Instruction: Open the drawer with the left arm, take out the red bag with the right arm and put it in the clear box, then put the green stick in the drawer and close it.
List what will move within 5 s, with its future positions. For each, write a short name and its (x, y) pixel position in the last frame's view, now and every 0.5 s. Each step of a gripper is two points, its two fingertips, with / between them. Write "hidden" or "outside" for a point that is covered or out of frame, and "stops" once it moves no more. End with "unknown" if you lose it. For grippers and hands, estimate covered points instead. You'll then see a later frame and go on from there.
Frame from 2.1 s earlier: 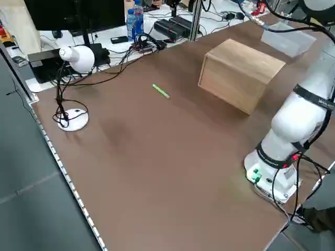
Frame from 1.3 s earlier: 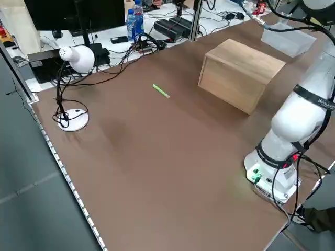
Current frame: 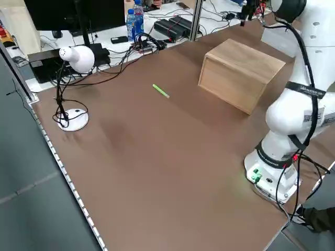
left gripper: (242, 26)/(250, 20) (252, 41)/(254, 39) (253, 46)/(255, 45) (254, 50)/(256, 51) (254, 52)/(256, 53) (255, 52)/(257, 53) (258, 52)/(260, 53) (261, 51)/(264, 52) (265, 50)/(267, 51) stops

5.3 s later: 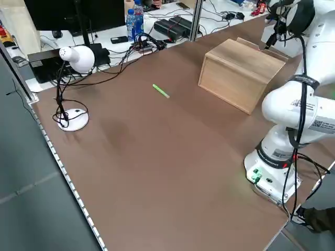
left gripper: (265, 49)/(267, 49) (264, 45)/(266, 45) (262, 40)/(264, 40) (244, 42)/(249, 40) (215, 46)/(223, 43) (186, 51)/(198, 45) (170, 64)/(182, 58) (156, 79)/(169, 73) (149, 89)/(161, 84) (150, 92)/(162, 87) (152, 92)/(162, 88)
right gripper: outside outside outside outside outside (253, 36)/(270, 41) (252, 40)/(268, 45) (251, 45)/(266, 50) (250, 48)/(265, 53) (251, 49)/(264, 54) (252, 46)/(263, 51)

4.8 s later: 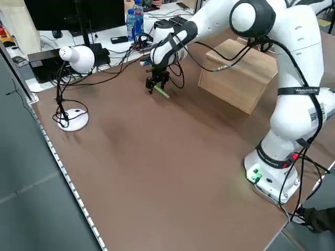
green stick: (161, 91) (161, 88) (160, 85) (169, 74) (193, 54) (215, 38) (234, 40) (254, 42) hidden hidden hidden
red bag: hidden hidden hidden (262, 33) (270, 22) (278, 14) (281, 24) (284, 33) (286, 37) stops
left gripper: (151, 94)/(162, 89) (153, 89)/(161, 86) (155, 85)/(160, 82) (166, 75)/(168, 72) (189, 54)/(191, 52) (211, 39)/(214, 36) (230, 41)/(233, 38) (250, 43)/(252, 41) (250, 38)/(252, 37) (236, 27)/(240, 29) (228, 20)/(232, 24)
right gripper: (251, 49)/(263, 54) (254, 42)/(262, 46) (257, 35)/(262, 37) (262, 27)/(265, 28) (269, 15)/(272, 16) (276, 8)/(279, 9) (278, 15)/(285, 17) (281, 23)/(291, 25) (281, 24)/(291, 27) (280, 22)/(289, 24) (277, 24)/(284, 26)

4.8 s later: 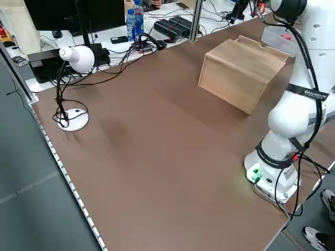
right gripper: (280, 20)/(287, 22) (274, 29)/(279, 30) (267, 37)/(270, 38) (264, 42)/(266, 43) (263, 45)/(265, 45) (262, 47)/(264, 48) (259, 49)/(261, 49) (256, 50)/(259, 51) (254, 46)/(256, 46) (251, 41)/(253, 42) (252, 47)/(254, 47)

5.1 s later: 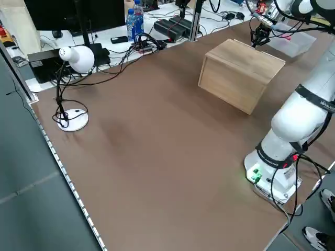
right gripper: (252, 48)/(254, 49) (253, 50)/(255, 51) (253, 47)/(255, 47) (253, 35)/(255, 35) outside outside outside outside outside outside outside

